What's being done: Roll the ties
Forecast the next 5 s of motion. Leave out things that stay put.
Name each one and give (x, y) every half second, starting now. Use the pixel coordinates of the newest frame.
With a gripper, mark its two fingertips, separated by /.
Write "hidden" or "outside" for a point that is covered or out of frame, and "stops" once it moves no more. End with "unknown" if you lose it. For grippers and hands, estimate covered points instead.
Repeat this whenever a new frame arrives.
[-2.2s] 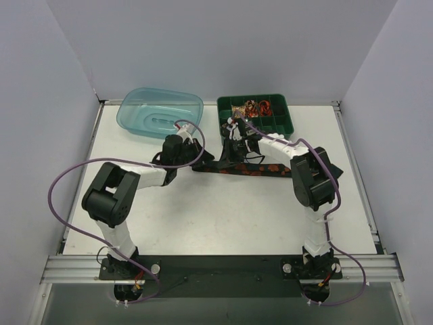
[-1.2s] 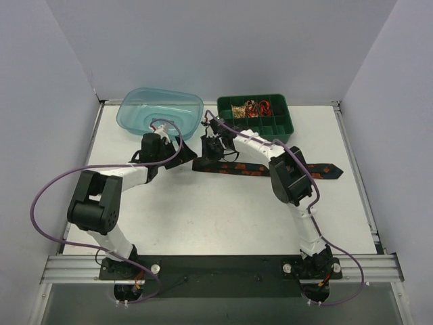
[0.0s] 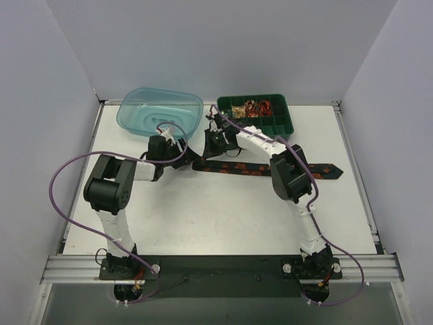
dark tie with orange flowers: (269, 170) (270, 170) (270, 171) (271, 173) (270, 173) (268, 174) (266, 175) stops
left gripper: (194, 154)/(202, 159) (197, 158)/(202, 161) (199, 161)/(203, 164) (198, 164)/(199, 167) (197, 164)/(198, 167) (197, 167)/(196, 171) (200, 173)/(197, 177) (204, 178)/(201, 182) (210, 179)/(206, 184) stops
right gripper: (204, 158)/(208, 158) (205, 160)/(209, 160) (206, 162)/(210, 162) (209, 164)/(213, 164) (209, 165)/(213, 165) (206, 168)/(210, 168) (205, 171)/(209, 172) (207, 174)/(211, 175) (211, 175)/(215, 175) (213, 175)/(217, 176) (216, 176)/(220, 177)

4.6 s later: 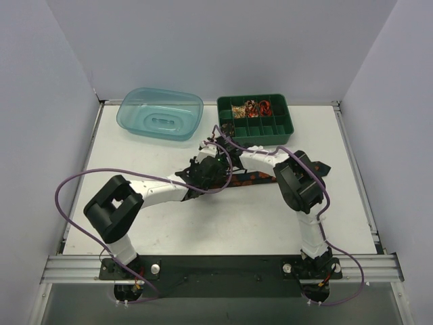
left gripper: (212, 179)/(208, 185) (211, 180)/(207, 185) (211, 180)/(207, 186) (211, 181)/(207, 186) (209, 180)/(207, 186) (206, 178)/(206, 187) (202, 175)/(205, 187) (194, 171)/(202, 185) (188, 168)/(197, 181) (192, 166)/(201, 177) (196, 168)/(205, 176)
right gripper: (214, 175)/(218, 176) (217, 177)/(221, 177) (224, 176)/(228, 177) (231, 176)/(235, 177) (236, 177)/(240, 177) (237, 177)/(241, 177) (239, 176)/(243, 176) (231, 176)/(235, 177) (212, 177)/(216, 178) stops

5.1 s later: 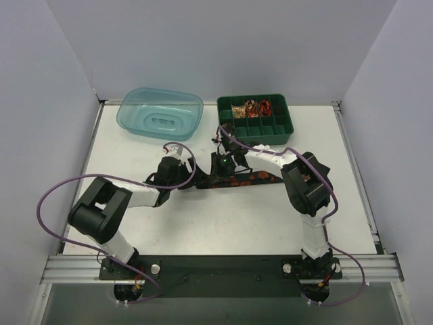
left gripper: (198, 169)/(206, 176) (199, 172)/(206, 177) (200, 172)/(207, 177) (201, 173)/(206, 177) (201, 174)/(205, 178) (200, 175)/(204, 179) (201, 175)/(204, 179) (203, 177)/(204, 180) (204, 176)/(204, 180) (203, 177)/(203, 181) (195, 176)/(194, 180)

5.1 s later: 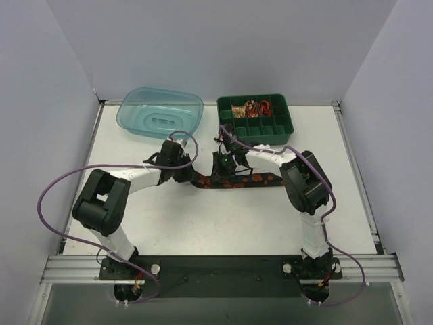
left gripper: (194, 175)/(192, 179) (194, 176)/(191, 180) (196, 176)/(192, 179) (203, 175)/(199, 179) (207, 174)/(201, 178) (220, 176)/(213, 180) (230, 179)/(224, 183) (232, 181)/(226, 186) (233, 182)/(227, 188) (227, 182)/(222, 188) (216, 178)/(213, 187)
right gripper: (212, 179)/(216, 179) (207, 179)/(211, 179) (202, 180)/(206, 181) (205, 178)/(209, 179) (215, 173)/(221, 174) (232, 171)/(238, 171) (243, 171)/(249, 172) stops

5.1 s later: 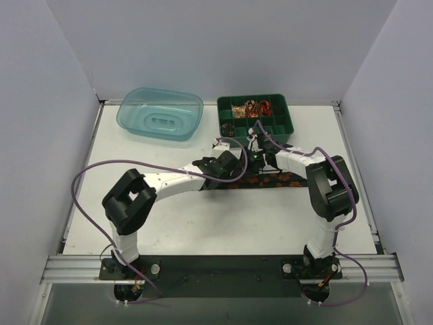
dark tie with orange flowers: (257, 181) (257, 181) (257, 181) (254, 181) (252, 181) (251, 181) (250, 180) (248, 180) (244, 180) stops
left gripper: (214, 177)/(211, 187) (205, 168)/(209, 178) (198, 166)/(205, 177) (201, 168)/(208, 176) (206, 173)/(212, 177) (205, 173)/(206, 177) (200, 173)/(199, 177) (196, 173)/(194, 177) (204, 174)/(200, 177) (211, 175)/(206, 178) (226, 177)/(220, 181)
right gripper: (245, 173)/(250, 173) (221, 176)/(226, 176) (214, 175)/(219, 175) (214, 176)/(219, 176) (214, 177)/(219, 177) (214, 177)/(219, 177) (214, 175)/(227, 176) (216, 172)/(237, 175) (226, 171)/(245, 174) (235, 169)/(254, 174) (247, 169)/(265, 176)

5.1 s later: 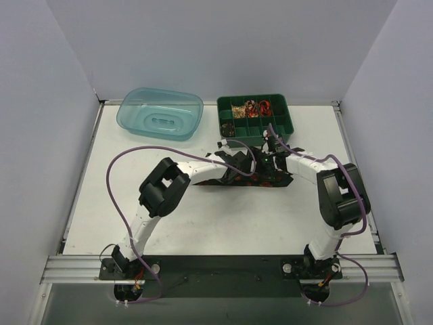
dark tie with orange flowers: (242, 179) (248, 179) (251, 180) (256, 182) (252, 182) (246, 182) (244, 181) (247, 182) (252, 184) stops
left gripper: (229, 178)/(224, 182) (233, 180)/(227, 184) (227, 181)/(221, 186) (224, 181)/(219, 186) (224, 181)/(219, 186) (224, 183)/(219, 187) (225, 185)/(219, 189) (224, 184)/(218, 189) (221, 182)/(216, 187) (217, 179)/(212, 185) (210, 175)/(206, 183)
right gripper: (250, 169)/(268, 177) (253, 167)/(272, 176) (250, 166)/(272, 176) (249, 166)/(271, 176) (247, 167)/(270, 176) (245, 169)/(267, 177) (245, 170)/(266, 179) (244, 170)/(265, 179) (244, 169)/(263, 179) (242, 169)/(261, 178) (239, 171)/(260, 178)

